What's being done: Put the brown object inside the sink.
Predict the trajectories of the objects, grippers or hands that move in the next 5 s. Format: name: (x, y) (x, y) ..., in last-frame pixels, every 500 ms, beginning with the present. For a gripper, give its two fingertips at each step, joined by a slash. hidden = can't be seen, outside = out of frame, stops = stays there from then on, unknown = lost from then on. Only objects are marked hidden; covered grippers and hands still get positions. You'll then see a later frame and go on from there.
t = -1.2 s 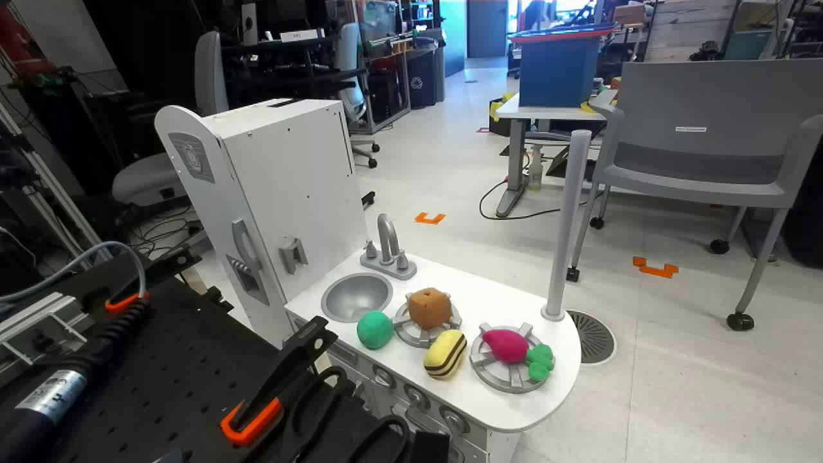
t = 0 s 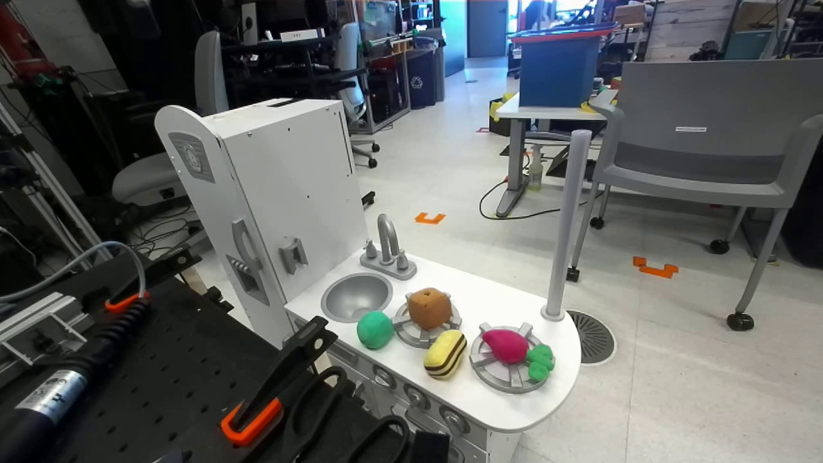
brown plush toy: (430, 307) (430, 307) (430, 307) (430, 308) (430, 307) (423, 301) (394, 288) (366, 274) (346, 277) (341, 301) (344, 299)
gripper: (153, 34)/(115, 32) (309, 135)/(276, 126) (383, 224)/(352, 208) (409, 290)/(381, 271) (425, 320)/(400, 302) (432, 309)/(412, 297) (429, 306)/(419, 301) (367, 276)/(360, 272) (326, 290)/(320, 285) (339, 305)/(333, 299) (344, 300)/(338, 295)

